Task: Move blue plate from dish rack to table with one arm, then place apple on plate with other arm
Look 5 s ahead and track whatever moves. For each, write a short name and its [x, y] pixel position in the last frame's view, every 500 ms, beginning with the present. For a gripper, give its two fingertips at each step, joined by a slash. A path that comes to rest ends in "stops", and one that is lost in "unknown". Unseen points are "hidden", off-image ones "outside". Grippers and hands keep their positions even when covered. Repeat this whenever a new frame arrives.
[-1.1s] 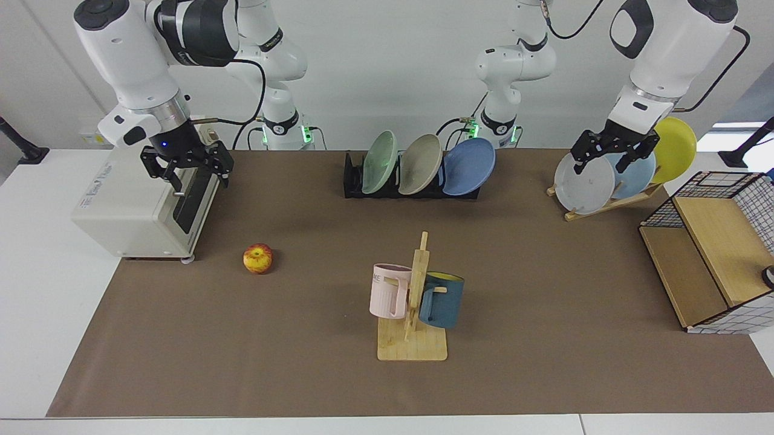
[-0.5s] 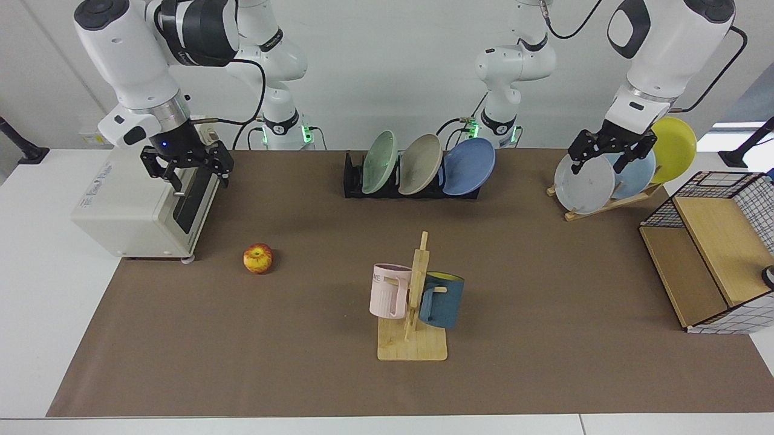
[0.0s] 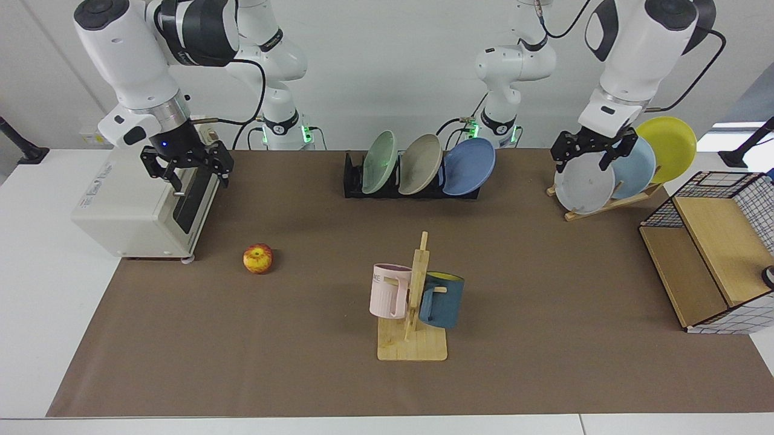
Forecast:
blue plate: [468, 167] [468, 167] [468, 167] [468, 167] [468, 167] [467, 168] [469, 169] [469, 159] [479, 192] [437, 221] [408, 230]
left gripper: [178, 192]/[226, 186] [178, 192]/[226, 186] [178, 192]/[226, 186] [178, 192]/[226, 186] [178, 192]/[226, 186] [197, 205]/[246, 198] [208, 227]/[255, 222] [228, 250]/[269, 246] [236, 262]/[272, 258] stops
right gripper: [560, 172]/[602, 170] [516, 166]/[558, 160] [490, 159]/[526, 150] [485, 161]/[520, 152] [483, 166]/[515, 158] [488, 168]/[507, 164] [493, 165]/[501, 162] [488, 145]/[495, 144] [507, 178]/[514, 178] [469, 211]/[476, 210] [437, 223]/[443, 221]

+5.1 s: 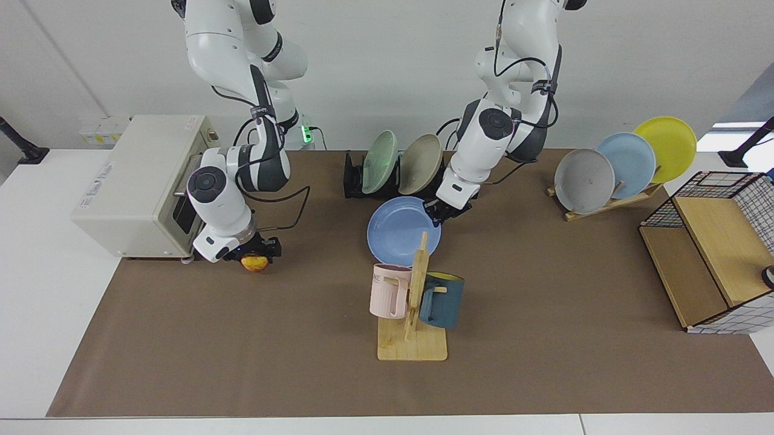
red-yellow apple: [254, 257] [243, 248] [251, 241] [284, 234] [359, 213] [390, 213] [394, 221] stops
left gripper: [239, 262]/[271, 261] [228, 253]/[261, 253] [234, 245]/[269, 245] [267, 239]/[302, 239] [345, 218]/[376, 218] [376, 218]/[406, 218] [379, 224]/[411, 226] [379, 228]/[415, 231] [336, 232]/[377, 230] [285, 236]/[328, 230] [199, 240]/[247, 240]
right gripper: [433, 225]/[439, 222] [425, 225]/[434, 224] [437, 221]/[471, 216] [492, 195]/[530, 190] [561, 163]/[603, 160] [562, 168]/[604, 166] [562, 173]/[604, 172] [566, 171]/[608, 171] [562, 165]/[604, 165] [556, 160]/[599, 159] [561, 158]/[603, 157]

